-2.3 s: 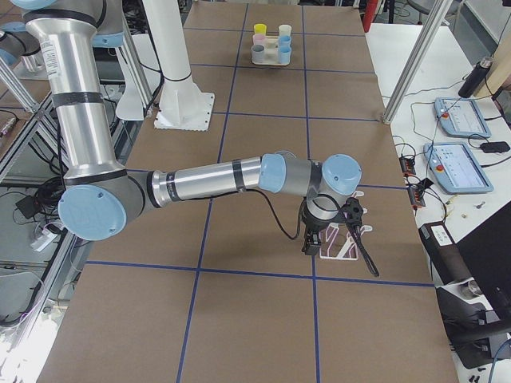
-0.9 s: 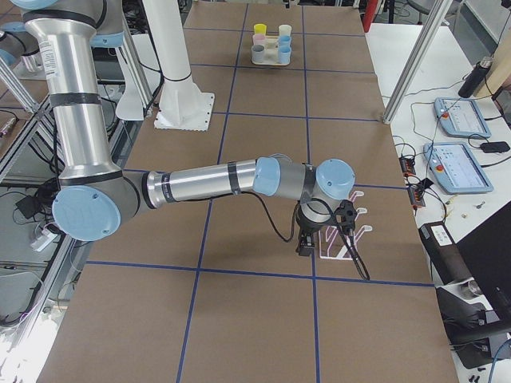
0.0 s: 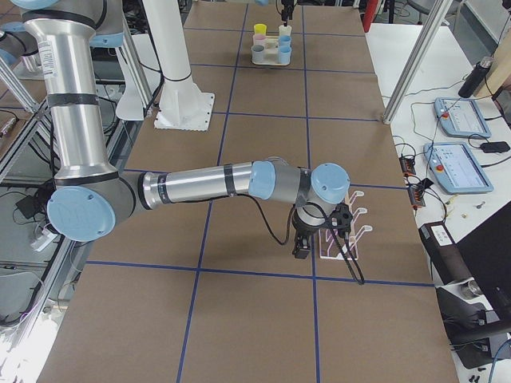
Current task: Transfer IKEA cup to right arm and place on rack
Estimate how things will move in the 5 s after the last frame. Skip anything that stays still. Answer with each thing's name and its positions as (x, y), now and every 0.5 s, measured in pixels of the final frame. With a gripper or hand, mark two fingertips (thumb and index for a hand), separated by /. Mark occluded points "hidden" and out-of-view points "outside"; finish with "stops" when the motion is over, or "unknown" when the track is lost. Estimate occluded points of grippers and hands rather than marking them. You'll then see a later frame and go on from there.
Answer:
white cup: (285, 31) (286, 25) (288, 19) (288, 16) hidden (288, 12) (287, 19) (288, 24) (291, 26) (293, 28) (294, 32)
robot's left gripper: (289, 21)/(284, 27) (286, 29)/(283, 34) (283, 31)/(283, 31) (291, 2)/(291, 2) outside (289, 7)/(289, 7) (285, 24)/(285, 24) (286, 35)/(286, 35) (286, 37)/(287, 37) (292, 39)/(292, 38) (292, 43)/(292, 42)
robot's right gripper: (295, 224)/(296, 252) (295, 224)/(296, 252) (297, 220)/(298, 248) (296, 213)/(297, 241) (295, 184)/(298, 210) (293, 144)/(292, 167) (290, 105)/(284, 128) (297, 73)/(284, 94) (310, 48)/(292, 64) (310, 37)/(291, 50) (309, 36)/(289, 48)

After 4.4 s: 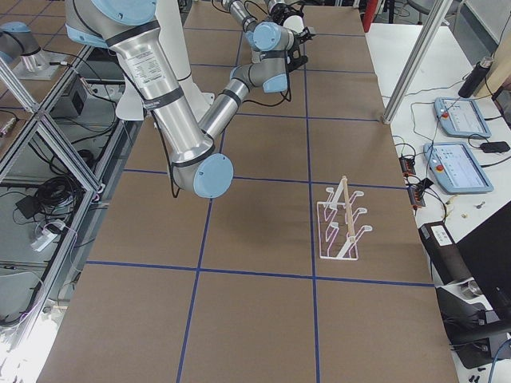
robot's left gripper: (291, 39)/(292, 38) (292, 43)/(292, 42) (291, 45)/(291, 44) (290, 45)/(291, 44) (287, 50)/(294, 37) (287, 49)/(294, 36) (287, 48)/(293, 37) stops

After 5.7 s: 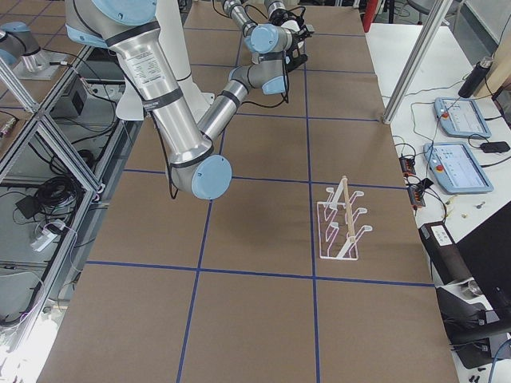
white cup: (293, 34) (293, 35) (293, 35) (294, 35) (294, 34) (295, 35) (296, 36) (296, 36) (295, 36) (295, 41) (299, 59)
robot's left gripper: (288, 46)/(289, 45) (290, 47)/(290, 46) (290, 47)/(290, 46) (291, 46)/(291, 45) (291, 45)/(291, 44) (291, 46)/(292, 45) (290, 49)/(293, 43) (289, 49)/(294, 41) (289, 50)/(294, 39) (289, 50)/(296, 37) (289, 48)/(297, 34)
robot's right gripper: (309, 35)/(291, 49) (309, 34)/(290, 48) (309, 34)/(290, 48) (307, 35)/(289, 49) (307, 35)/(289, 49) (306, 34)/(290, 47) (305, 34)/(290, 46) (303, 35)/(290, 45) (302, 34)/(289, 44) (302, 38)/(289, 49) (307, 53)/(293, 64)

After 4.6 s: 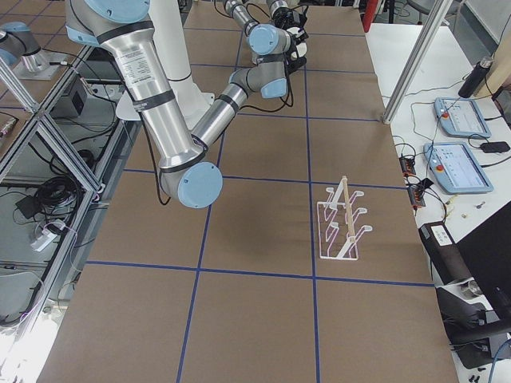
white cup: (295, 42) (300, 62) (310, 94) (323, 135) (333, 167) (331, 173) (330, 179) (330, 181) (330, 184) (330, 187) (330, 189)
robot's left gripper: (289, 50)/(296, 37) (289, 48)/(297, 33) (297, 47)/(302, 31) (309, 49)/(312, 37) (312, 49)/(314, 38) stops
robot's right gripper: (303, 40)/(289, 50) (308, 57)/(295, 68) (314, 91)/(305, 107) (322, 128)/(319, 146) (334, 158)/(334, 175) (333, 166)/(333, 182) (330, 168)/(330, 184) (329, 172)/(329, 187) (330, 174)/(330, 189) (331, 175)/(331, 190) (329, 178)/(330, 193)

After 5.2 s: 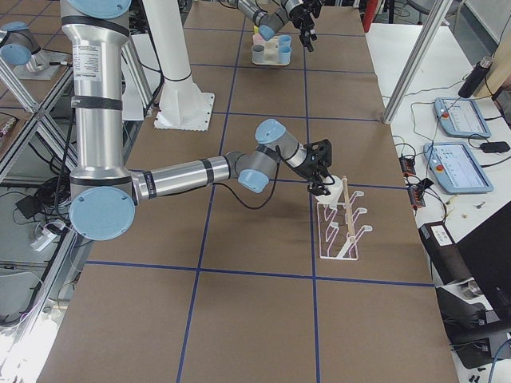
human hand: outside outside outside outside outside outside (501, 32)/(499, 37) (499, 33)/(498, 39) (497, 35)/(496, 40) (481, 33)/(480, 39) (459, 30)/(459, 37)
robot's left gripper: (312, 51)/(315, 40) (312, 50)/(315, 39) (315, 48)/(317, 38) (313, 39)/(313, 37) (291, 20)/(287, 27) (277, 8)/(271, 15) (269, 11)/(265, 18) (263, 17)/(259, 22) (265, 21)/(261, 26) (263, 27)/(259, 31) (258, 30)/(258, 30)
robot's right gripper: (328, 179)/(329, 194) (328, 181)/(328, 195) (329, 179)/(330, 199) (328, 170)/(329, 192) (322, 166)/(323, 188) (322, 166)/(322, 188) (322, 165)/(322, 187) (321, 163)/(321, 185) stops

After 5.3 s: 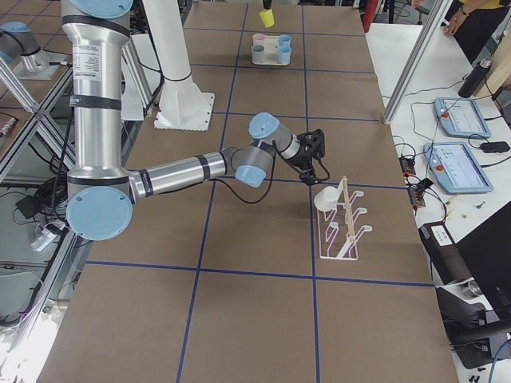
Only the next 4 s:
yellow cup: (267, 18) hidden hidden hidden (291, 27) (291, 31) (290, 32) stops
robot's left gripper: (266, 17)/(266, 17) outside outside (292, 20)/(292, 19) (287, 35)/(288, 35) (288, 41)/(288, 41) (286, 39)/(286, 38) (284, 39)/(284, 38) (282, 40)/(282, 39)
robot's right gripper: (319, 160)/(320, 182) (317, 143)/(316, 166) (302, 114)/(298, 137) (295, 77)/(285, 100) (294, 49)/(281, 71) (296, 35)/(281, 54) (297, 30)/(282, 49) stops

